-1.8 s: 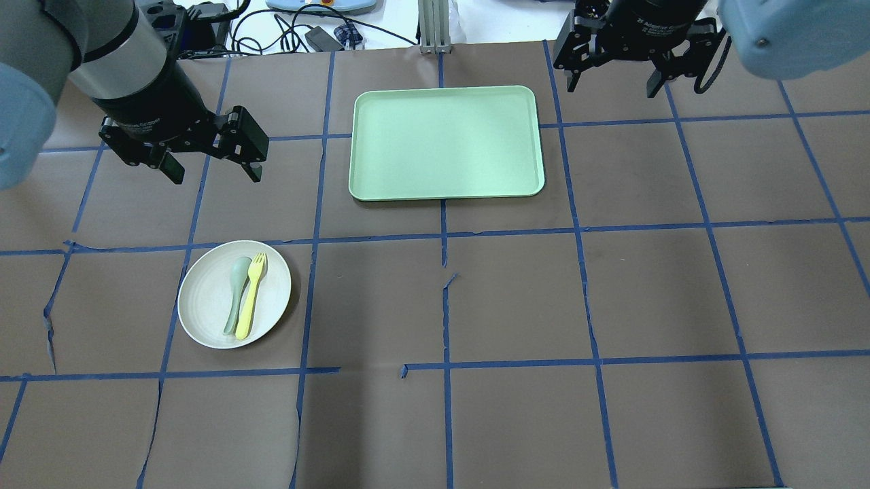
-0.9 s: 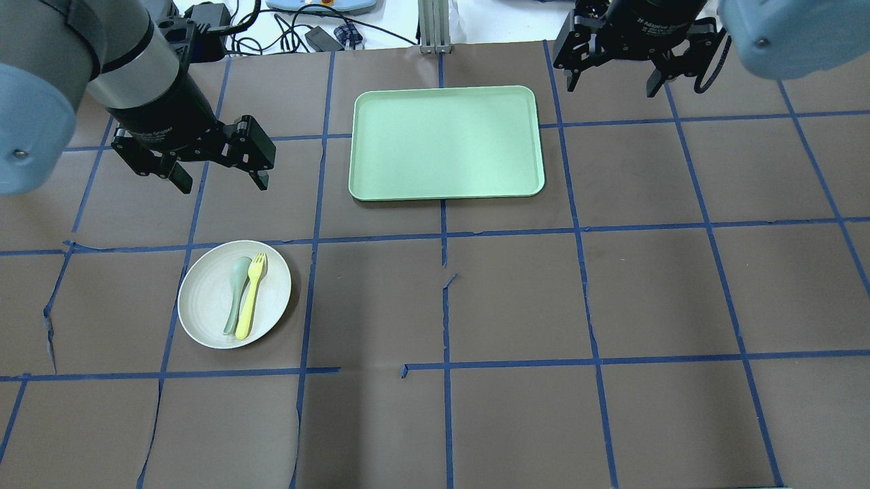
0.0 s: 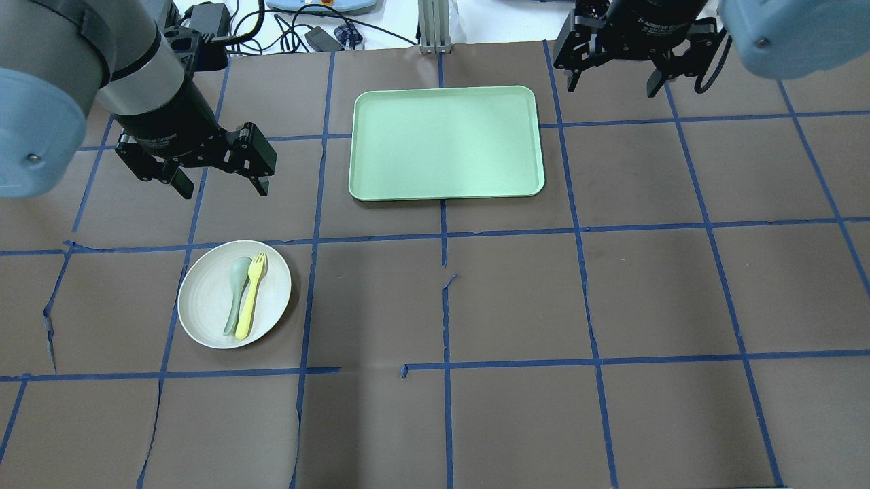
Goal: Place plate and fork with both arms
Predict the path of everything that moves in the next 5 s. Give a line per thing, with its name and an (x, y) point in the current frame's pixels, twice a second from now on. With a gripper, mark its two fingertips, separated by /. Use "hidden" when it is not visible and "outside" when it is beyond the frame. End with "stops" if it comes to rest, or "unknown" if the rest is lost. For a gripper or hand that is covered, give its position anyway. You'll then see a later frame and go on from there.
robot's left gripper: (195, 193)/(264, 190) (192, 192)/(261, 189) (189, 185)/(259, 181) (176, 186)/(245, 180) (140, 187)/(208, 178) (102, 213)/(164, 204) (124, 244)/(175, 237) (133, 268)/(175, 262) (159, 283)/(193, 276) (174, 292)/(199, 286) (180, 294)/(202, 289)

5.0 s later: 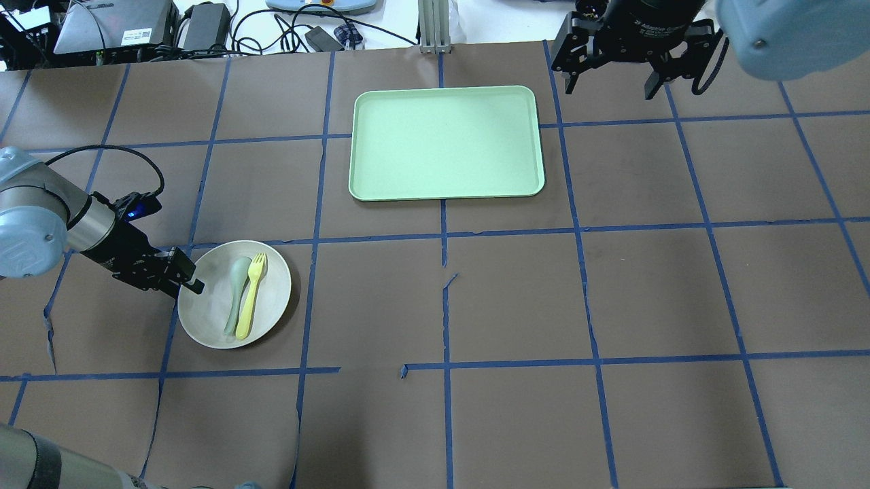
white round plate: (234, 295) (238, 289) (230, 274) (235, 219) (258, 170) (325, 146) (388, 139) (423, 137) (434, 140) stops
yellow plastic fork: (252, 295) (252, 286) (246, 272) (252, 220) (274, 174) (339, 151) (399, 144) (432, 141) (443, 143) stops
pale green spoon: (237, 292) (239, 286) (231, 272) (237, 220) (259, 173) (324, 151) (385, 146) (419, 145) (430, 148) stops
robot's left gripper: (179, 294)/(202, 289) (191, 294)/(193, 293) (180, 279)/(182, 278) (170, 228)/(172, 227) (203, 166)/(205, 166) (274, 142)/(276, 142) (340, 142)/(342, 142) (379, 139)/(381, 139) (391, 147)/(393, 146) (375, 143)/(398, 137) (318, 121)/(366, 115)

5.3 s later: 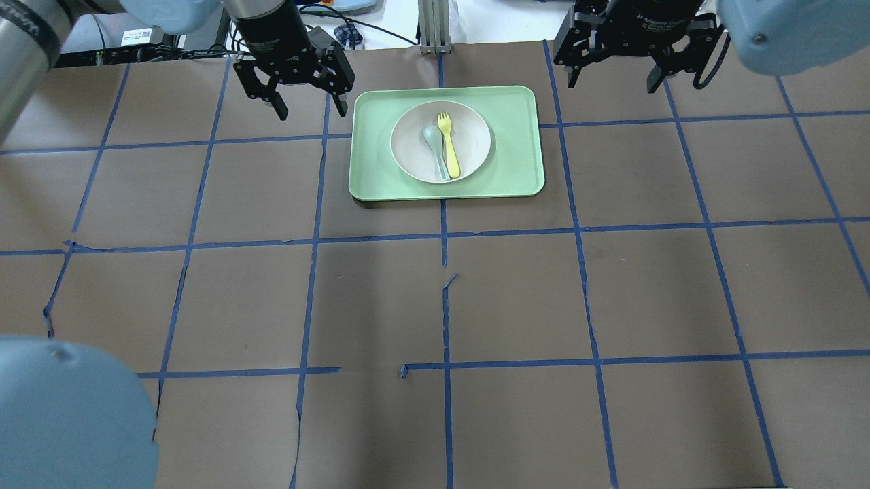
robot's left gripper: (287, 118)/(342, 114) (210, 122)/(278, 121) (195, 151)/(263, 149) (199, 168)/(266, 166) (204, 184)/(270, 182) (207, 192)/(272, 191) stops
robot's right gripper: (574, 81)/(647, 86) (556, 68)/(624, 71) (495, 83)/(548, 84) (464, 125)/(497, 124) (450, 137)/(475, 135) (453, 144)/(477, 141) (452, 141)/(477, 138) (450, 141)/(475, 138) (448, 144)/(473, 142) (447, 147)/(470, 145) (454, 149)/(463, 148)

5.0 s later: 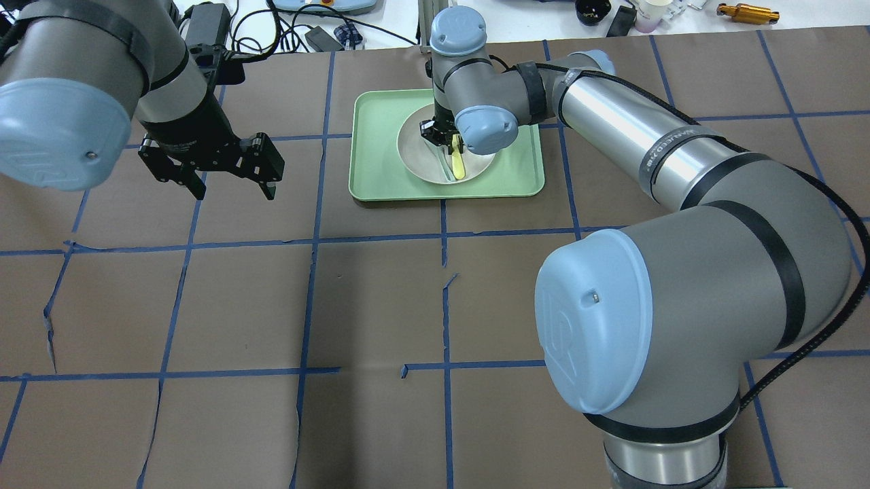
yellow plastic fork: (455, 147) (457, 140) (491, 133) (518, 136) (516, 139) stops
robot's left gripper: (206, 195)/(270, 194) (201, 188)/(266, 187) (200, 185)/(265, 184) (200, 182)/(264, 182) (198, 173)/(262, 176) stops
robot's right gripper: (454, 149)/(463, 148) (455, 143)/(463, 143) (489, 124)/(497, 124) (518, 141)/(526, 142) (514, 141)/(522, 142) (511, 143)/(529, 144) (518, 134)/(563, 135) (541, 119)/(599, 119) (566, 119)/(632, 121) (569, 130)/(643, 132) (571, 128)/(645, 130)

